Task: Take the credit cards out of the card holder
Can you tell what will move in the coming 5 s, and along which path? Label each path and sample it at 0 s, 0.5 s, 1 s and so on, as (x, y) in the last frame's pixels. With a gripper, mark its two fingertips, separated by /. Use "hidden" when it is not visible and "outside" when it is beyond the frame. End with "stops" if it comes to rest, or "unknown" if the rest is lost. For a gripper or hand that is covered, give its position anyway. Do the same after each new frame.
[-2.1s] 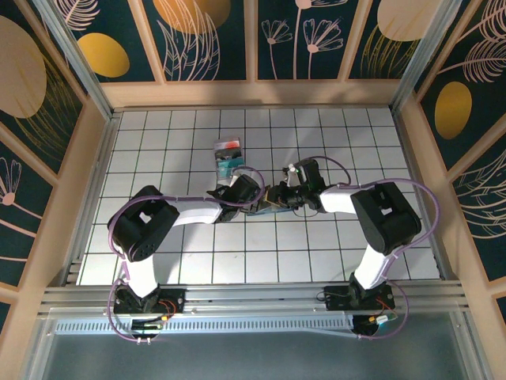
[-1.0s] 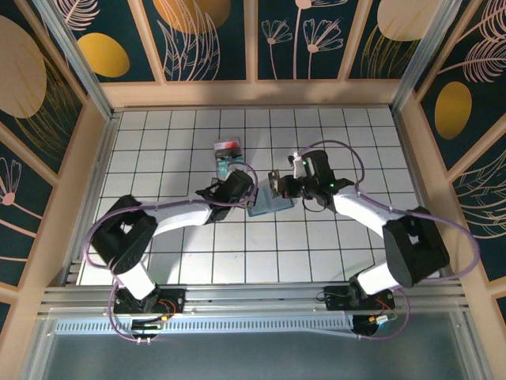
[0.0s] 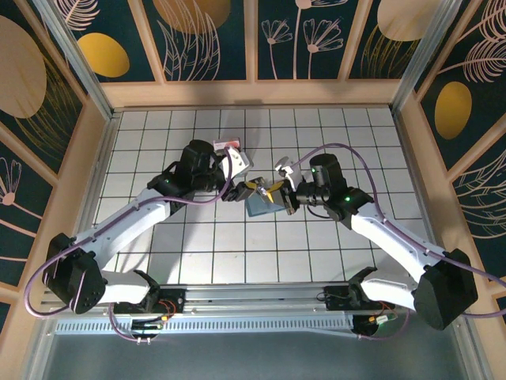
black credit card: (260, 188) (260, 189) (260, 190) (259, 187) (258, 184) (258, 184) (259, 183) (260, 181) (261, 185) (261, 187) (245, 172)
robot's left gripper: (245, 167)/(254, 185) (254, 178)/(257, 188) (254, 192)/(254, 193) (250, 192)/(250, 193) (246, 187)/(247, 188) (249, 188)/(249, 189) (247, 180)/(252, 195) (246, 155)/(255, 180) (261, 171)/(262, 185) (261, 185)/(261, 186) (245, 177)/(245, 177)
robot's right gripper: (267, 193)/(268, 193) (267, 196)/(267, 196) (267, 198)/(267, 198) (272, 189)/(282, 176) (277, 189)/(283, 174) (269, 187)/(270, 180) (265, 183)/(265, 183) (267, 185)/(267, 185) (267, 190)/(267, 190) (267, 191)/(267, 191) (274, 181)/(283, 171)

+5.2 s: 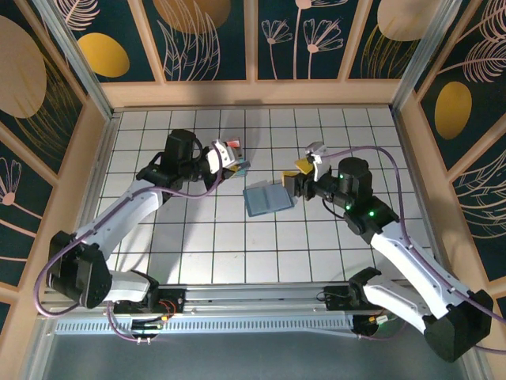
black credit card: (237, 165) (228, 155) stops
robot's left gripper: (236, 167)/(236, 167) (223, 157)/(223, 157) (223, 154)/(223, 155) (228, 150)/(228, 150) (229, 152)/(230, 153) (228, 147)/(229, 153) (226, 146)/(228, 153) (212, 125)/(230, 146) (189, 156)/(215, 161) (170, 165)/(197, 161) (168, 166)/(195, 160)
robot's right gripper: (282, 173)/(295, 164) (295, 161)/(311, 157) (297, 156)/(318, 153) (298, 153)/(321, 151) (299, 152)/(322, 150) (299, 152)/(321, 150) (299, 153)/(320, 150) (286, 170)/(303, 169) (261, 193)/(275, 190) (249, 203)/(264, 198) (251, 205)/(268, 200)

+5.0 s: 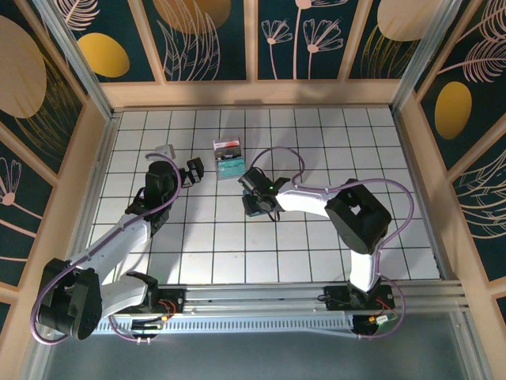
robot's left gripper: (168, 166)/(195, 160) (168, 166)/(195, 160) (169, 164)/(196, 159) (169, 164)/(196, 159) (190, 174)/(219, 175) (206, 190)/(233, 194) (212, 194)/(238, 200) stops
robot's right gripper: (251, 205)/(268, 200) (253, 204)/(263, 201) (254, 203)/(265, 200) (267, 194)/(279, 193) (286, 192)/(297, 192) (288, 181)/(298, 182) (271, 183)/(274, 184) (259, 197)/(263, 198) (258, 201)/(263, 201) (255, 201)/(260, 202) (254, 200)/(261, 202)

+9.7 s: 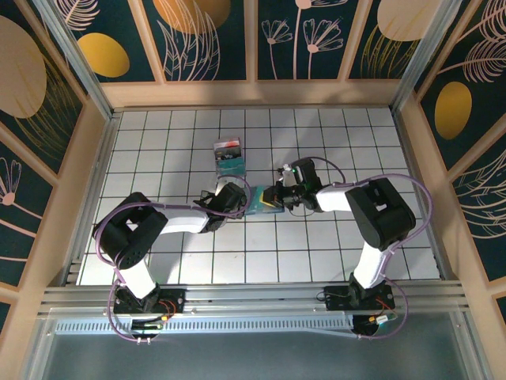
teal credit card: (256, 199) (257, 198) (259, 197) (260, 196) (264, 193) (268, 189) (262, 186) (256, 182) (256, 183) (270, 165) (270, 159)
robot's left gripper: (211, 196)/(237, 202) (213, 191)/(239, 196) (219, 190)/(245, 197) (221, 189)/(246, 196) (219, 192)/(245, 199) (218, 176)/(246, 181) (221, 156)/(247, 168) (236, 157)/(248, 176) (237, 159)/(247, 180) (234, 154)/(244, 165) (251, 153)/(258, 165)
robot's right gripper: (261, 199)/(261, 200) (264, 199)/(264, 199) (265, 198)/(265, 199) (259, 197)/(262, 198) (266, 195)/(266, 195) (274, 191)/(274, 191) (267, 181)/(267, 181) (262, 186)/(262, 186) (262, 187)/(262, 187) (274, 170)/(274, 170) (273, 161)/(273, 161)

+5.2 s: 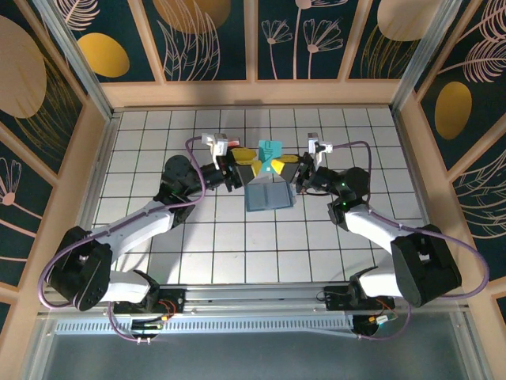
teal credit card: (270, 156) (269, 154) (267, 152) (256, 155) (242, 159) (232, 163) stops
robot's left gripper: (256, 154)/(260, 163) (262, 153)/(264, 158) (264, 155)/(264, 155) (246, 130)/(246, 131) (238, 148)/(238, 148) (231, 158)/(231, 158) (230, 159)/(230, 159) (231, 162)/(231, 162) (232, 156)/(232, 161) (226, 136)/(234, 151) (190, 147)/(218, 152)
robot's right gripper: (273, 161)/(273, 161) (272, 163)/(272, 163) (270, 166)/(272, 160) (289, 159)/(311, 154) (309, 158)/(336, 162) (316, 158)/(344, 164) (317, 157)/(346, 164) (317, 158)/(345, 164) (315, 156)/(344, 163) (290, 171)/(311, 172) (260, 190)/(275, 189)

